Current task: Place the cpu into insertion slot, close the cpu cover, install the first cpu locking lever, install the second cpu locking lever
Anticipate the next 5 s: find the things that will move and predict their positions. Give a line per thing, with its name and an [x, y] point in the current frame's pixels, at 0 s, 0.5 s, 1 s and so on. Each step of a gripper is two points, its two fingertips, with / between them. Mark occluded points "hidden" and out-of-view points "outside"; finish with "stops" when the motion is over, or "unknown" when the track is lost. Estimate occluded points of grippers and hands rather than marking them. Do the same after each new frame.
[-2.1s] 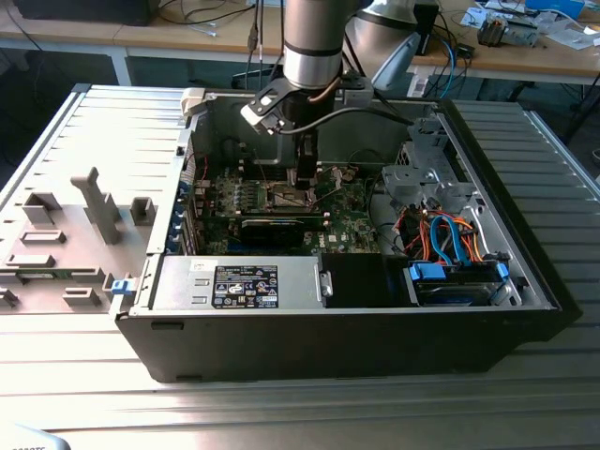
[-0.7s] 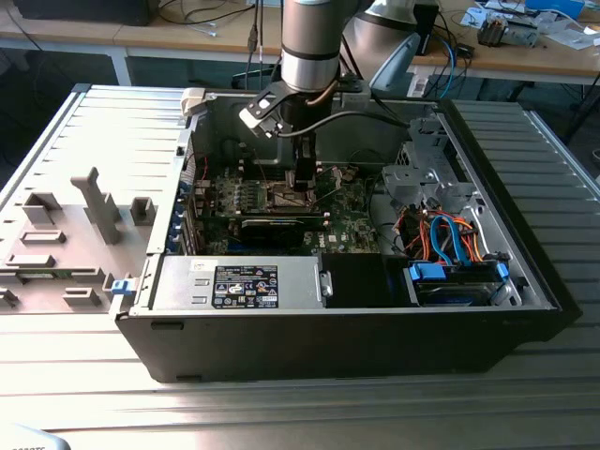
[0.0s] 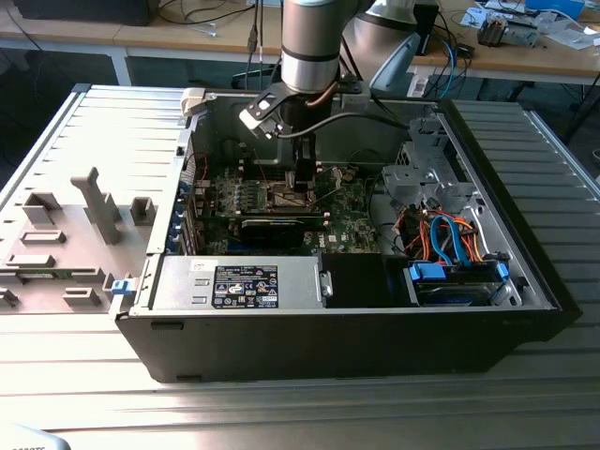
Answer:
gripper: [301, 191]/[299, 174] [301, 191]/[299, 174] [301, 192]/[299, 175] [301, 192]/[299, 175] [300, 192]/[299, 175] [300, 193]/[299, 176] [300, 193]/[299, 176] [300, 193]/[299, 176] [299, 192]/[298, 176] [296, 194]/[295, 177] [289, 196]/[288, 179]

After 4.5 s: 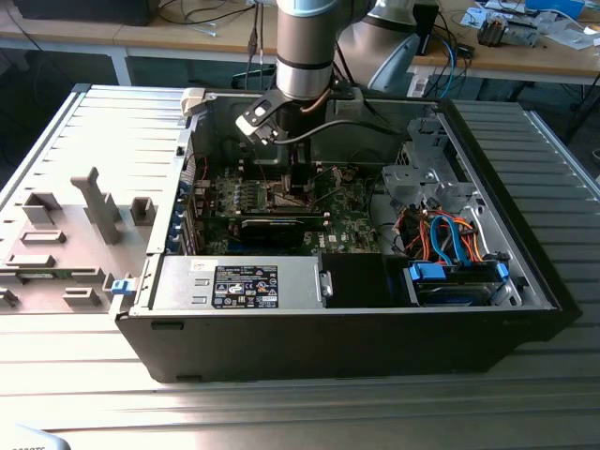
gripper: [296, 194]/[295, 177] [289, 196]/[288, 179] [288, 200]/[287, 184] [288, 203]/[287, 186] [288, 204]/[288, 187] [289, 204]/[288, 187] [289, 204]/[288, 186] [289, 205]/[288, 184] [289, 204]/[288, 183] [289, 203]/[288, 181] [289, 195]/[288, 174]

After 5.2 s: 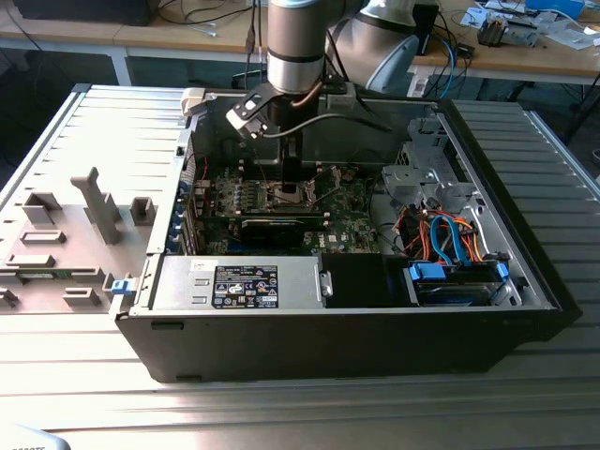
gripper: [289, 192]/[288, 171] [290, 188]/[288, 175] [290, 183]/[289, 179] [291, 167]/[290, 167] [291, 162]/[291, 161] [291, 155]/[291, 155] [291, 153]/[291, 153] [292, 154]/[291, 153] [292, 157]/[292, 157] [293, 159]/[293, 159] [296, 160]/[296, 160]

